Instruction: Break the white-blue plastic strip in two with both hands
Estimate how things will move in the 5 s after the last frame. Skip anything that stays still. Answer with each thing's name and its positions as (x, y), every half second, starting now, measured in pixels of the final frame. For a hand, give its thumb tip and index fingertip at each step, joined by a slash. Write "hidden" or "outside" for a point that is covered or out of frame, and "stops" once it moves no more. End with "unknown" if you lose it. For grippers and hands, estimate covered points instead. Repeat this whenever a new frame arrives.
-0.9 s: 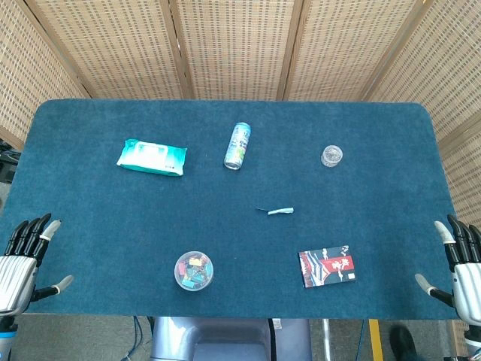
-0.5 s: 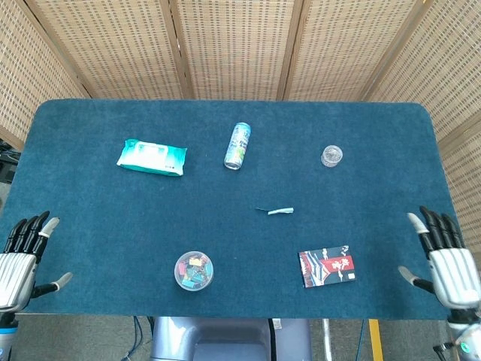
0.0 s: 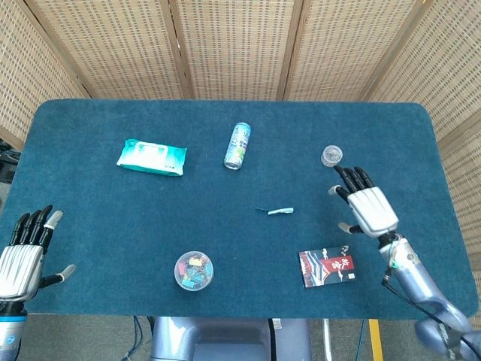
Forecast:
white-blue plastic strip: (280, 211) (280, 211) (280, 211) (280, 211) (280, 211) (278, 214) (271, 212) (257, 207) (252, 205) stops
short white-blue plastic piece: (263, 210) (263, 210) (263, 210) (263, 210) (263, 210) (263, 215) (255, 215) (241, 212) (235, 209) (231, 206) (233, 203)
left robot hand: (74, 266)/(61, 212) (75, 264)/(63, 210) (76, 263)/(65, 209) (77, 263)/(65, 209) (77, 263)/(65, 209) (79, 261)/(70, 207) (103, 243)/(102, 192) (168, 211)/(182, 170) (203, 212)/(212, 184) (227, 210)/(232, 194) (232, 206)/(234, 197)
right robot hand: (339, 225)/(329, 193) (316, 216)/(309, 196) (298, 214)/(294, 202) (292, 216)/(289, 205) (290, 213)/(288, 206) (288, 211)/(286, 207) (281, 209)/(279, 205) (269, 203)/(267, 199) (264, 202)/(261, 197) stops

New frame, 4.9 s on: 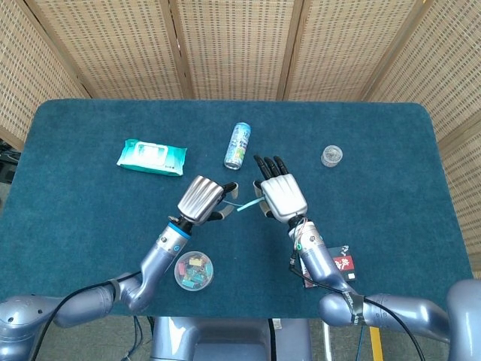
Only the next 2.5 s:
white-blue plastic strip: (249, 204) (249, 203) (251, 201) (259, 200) (267, 200) (262, 196)
short white-blue plastic piece: (233, 204) (234, 201) (235, 201) (211, 195) (172, 192) (176, 208)
left robot hand: (232, 207)/(234, 197) (232, 203)/(233, 198) (233, 202)/(233, 198) (209, 197)/(209, 193) (170, 195)/(169, 188) (143, 201)/(146, 160)
right robot hand: (261, 202)/(259, 196) (261, 201)/(259, 196) (263, 200)/(261, 195) (271, 199)/(269, 194) (277, 199)/(275, 194) (292, 209)/(287, 168)

